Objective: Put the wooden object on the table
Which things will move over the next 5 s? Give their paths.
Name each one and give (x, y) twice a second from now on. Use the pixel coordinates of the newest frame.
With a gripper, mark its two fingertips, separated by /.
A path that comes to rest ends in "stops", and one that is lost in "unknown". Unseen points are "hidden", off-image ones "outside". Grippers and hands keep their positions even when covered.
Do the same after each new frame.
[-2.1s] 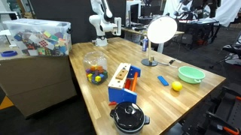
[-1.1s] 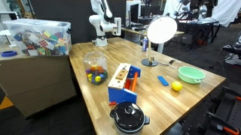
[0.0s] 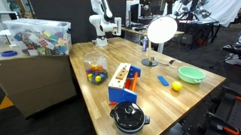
gripper: (168, 15)/(149, 16) (168, 14)/(149, 16) (150, 22)/(128, 22) (142, 34)/(121, 35) (142, 34)/(121, 35) (137, 49)/(118, 50) (140, 67)/(122, 70) (140, 67)/(122, 69) (139, 66)/(122, 68) (135, 71)/(120, 72) (133, 73)/(119, 72)

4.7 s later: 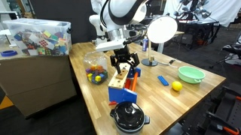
wooden plank with holes: (122, 74) (122, 74) (122, 74) (122, 74) (122, 74) (122, 74) (122, 74) (122, 74) (121, 73) (120, 72) (118, 71)
gripper: (134, 73)/(120, 73) (132, 72)/(118, 71) (131, 73)/(118, 72) (127, 73)/(115, 71) (126, 72)/(114, 71) (125, 71)/(113, 69) (127, 74)/(115, 71) (127, 75)/(115, 72) (124, 75)/(117, 74) (122, 75)/(116, 74) (120, 78)/(114, 76)

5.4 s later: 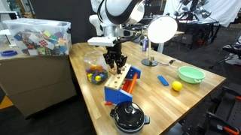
wooden plank with holes: (117, 70) (121, 66) (126, 62) (142, 67) (152, 74) (156, 83) (159, 91) stops
gripper: (119, 73)/(113, 72) (118, 65)/(112, 63) (128, 65)/(122, 64) (145, 70)/(138, 69) (156, 76)/(149, 75) (159, 87)/(153, 86) (161, 95)/(155, 92) stops

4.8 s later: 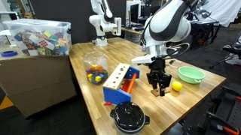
wooden plank with holes: (160, 92) (160, 92) (159, 92) (158, 92) (157, 92) (160, 98) (161, 99) (159, 101) (158, 106) stops
gripper: (162, 95)/(156, 93) (162, 96)/(156, 94) (162, 96)/(156, 94) (160, 94)/(154, 92) (157, 95)/(153, 93) (160, 101)/(157, 99) (160, 103)/(157, 100) (158, 103)/(155, 100) (159, 101)/(153, 96) (156, 99)/(148, 93) (163, 98)/(151, 91)

